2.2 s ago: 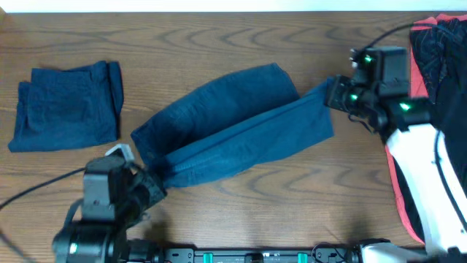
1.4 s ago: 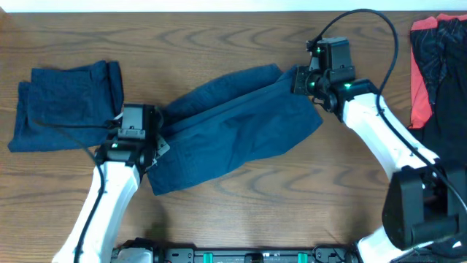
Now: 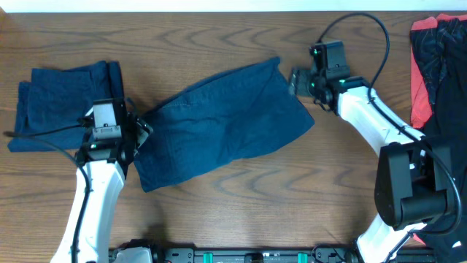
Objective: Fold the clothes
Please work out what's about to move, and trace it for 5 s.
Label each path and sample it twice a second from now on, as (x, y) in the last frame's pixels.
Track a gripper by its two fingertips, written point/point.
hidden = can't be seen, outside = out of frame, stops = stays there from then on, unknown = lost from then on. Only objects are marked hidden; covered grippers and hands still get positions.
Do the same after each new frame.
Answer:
navy blue shorts: (223, 126) (234, 129) (247, 132) (260, 135) (270, 135) (270, 135) (269, 135) (254, 135) (247, 136) (247, 136) (251, 135)
robot's left gripper: (117, 148)/(138, 125) (129, 165)/(150, 145) (134, 175)/(156, 155) (144, 174)/(166, 159) (166, 136)/(190, 128) (176, 115)/(197, 111) (192, 118)/(193, 118) (164, 130)/(165, 130) (148, 142)/(164, 136) (142, 154)/(169, 143) (161, 155)/(179, 146)
robot's right gripper: (291, 80)/(317, 84) (289, 107)/(317, 110) (292, 124)/(292, 124) (340, 150)/(340, 150) (337, 128)/(363, 141) (329, 124)/(353, 133) (328, 125)/(352, 134) stops

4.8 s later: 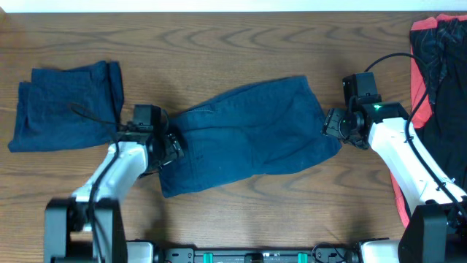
navy blue shorts: (247, 136) (255, 134) (257, 152) (243, 145) (230, 139) (223, 137) (229, 132) (240, 127) (254, 122) (265, 120) (267, 122)
robot's left gripper: (149, 165)/(176, 152) (178, 153)/(182, 151) (176, 163)/(177, 163) (172, 137)/(173, 136) (180, 119)/(181, 118) (182, 117)/(183, 117) (186, 112)/(187, 112) (213, 97)/(214, 96) (238, 87)/(238, 87) (263, 98)/(264, 97) (270, 111)/(271, 110)
robot's right gripper: (328, 127)/(352, 136) (328, 127)/(352, 137) (310, 127)/(310, 127) (253, 145)/(253, 145) (210, 158)/(210, 158) (198, 160)/(198, 160) (263, 137)/(263, 137) (281, 148)/(281, 148) (278, 146)/(278, 146) stops

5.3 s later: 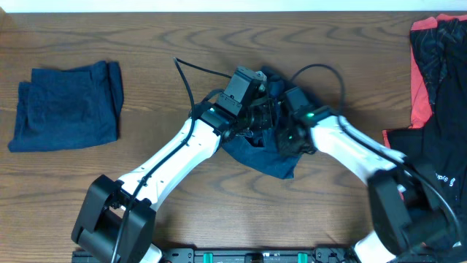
navy blue shorts: (269, 123) (267, 123) (266, 121) (264, 120) (263, 120) (265, 120) (253, 137) (246, 148) stops
robot's left gripper: (274, 115)/(275, 115) (274, 115)/(275, 115) (278, 109)/(282, 108) (275, 103)/(299, 104) (227, 105)/(243, 103) (226, 125)/(240, 122) (218, 162)/(226, 160) (213, 171)/(221, 170) (196, 100)/(216, 99) (199, 106)/(217, 106) (201, 106)/(218, 107)
robot's right gripper: (288, 146)/(288, 146) (315, 134)/(315, 134) (309, 137)/(309, 137) (309, 139)/(309, 139) (322, 94)/(322, 94) (305, 117)/(305, 117) (316, 117)/(317, 117) (309, 121)/(309, 121) (293, 143)/(304, 143) (279, 170)/(292, 169) (280, 180)/(288, 180)

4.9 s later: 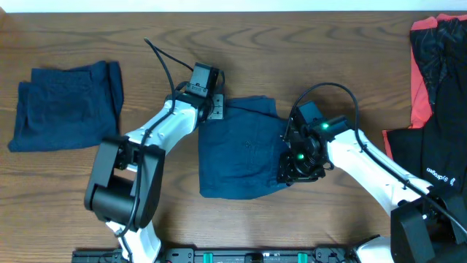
navy blue shorts: (246, 148) (244, 155) (248, 152) (251, 156) (252, 156) (252, 156) (251, 156) (248, 156) (245, 156) (242, 154) (239, 155)
robot's left gripper: (200, 104)/(219, 105) (200, 129)/(200, 129) (201, 165)/(201, 165) (197, 160)/(216, 158) (198, 137)/(230, 138) (206, 134)/(230, 135) (211, 128)/(234, 130) (213, 133)/(236, 136) (215, 135)/(234, 138) (219, 137)/(229, 139) (222, 143)/(223, 143)
robot's right gripper: (279, 180)/(290, 180) (287, 165)/(287, 165) (290, 123)/(294, 123) (302, 119)/(313, 119) (303, 136)/(314, 135) (306, 147)/(312, 148) (305, 157)/(309, 157) (295, 154)/(298, 154) (293, 156)/(296, 157) (289, 154)/(292, 154) (287, 151)/(288, 152)

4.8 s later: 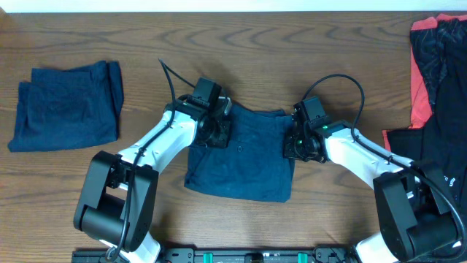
navy blue shorts: (241, 153) (236, 157) (235, 154) (235, 154) (238, 154) (241, 153) (244, 153) (246, 152) (247, 151) (239, 148) (188, 131)
robot's left gripper: (223, 140)/(225, 140) (201, 146)/(202, 146) (188, 142)/(202, 142) (189, 139)/(204, 139) (189, 134)/(202, 134) (190, 146)/(203, 146) (189, 149)/(207, 148) (188, 138)/(219, 137) (209, 136)/(226, 135) (226, 137)/(227, 137) (191, 124)/(192, 123)
robot's right gripper: (287, 152)/(289, 152) (287, 152)/(287, 152) (286, 152)/(287, 152) (292, 147)/(293, 147) (264, 129)/(264, 129) (273, 146)/(273, 146) (276, 145)/(277, 145) (276, 145)/(277, 145) (276, 145)/(277, 145) (277, 145)/(279, 145) (293, 116)/(302, 115)

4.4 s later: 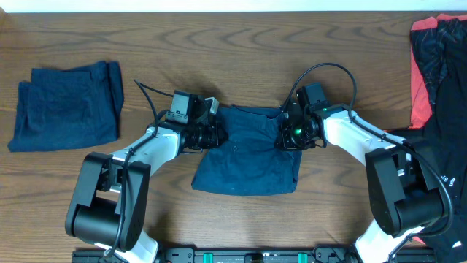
navy blue shorts: (249, 151) (198, 134) (147, 118) (96, 101) (88, 97) (81, 98) (73, 100) (70, 103) stops
folded navy blue garment: (67, 107) (67, 107) (67, 107) (67, 107) (67, 107) (64, 107) (59, 106) stops
robot's left gripper: (226, 137)/(227, 136) (207, 130)/(207, 130) (124, 101)/(125, 100) (76, 87)/(78, 87) (62, 84)/(63, 84) (39, 81)/(40, 82) (20, 84)/(27, 85) outside/(38, 79) (113, 93)/(145, 91) (167, 136)/(199, 139) (157, 148)/(193, 150)
robot's right gripper: (277, 145)/(278, 145) (288, 126)/(297, 126) (304, 120)/(313, 120) (307, 119)/(316, 119) (308, 120)/(317, 119) (310, 122)/(318, 122) (310, 123)/(319, 123) (313, 124)/(321, 124) (312, 123)/(322, 123) (299, 109)/(334, 109) (309, 114)/(345, 116)

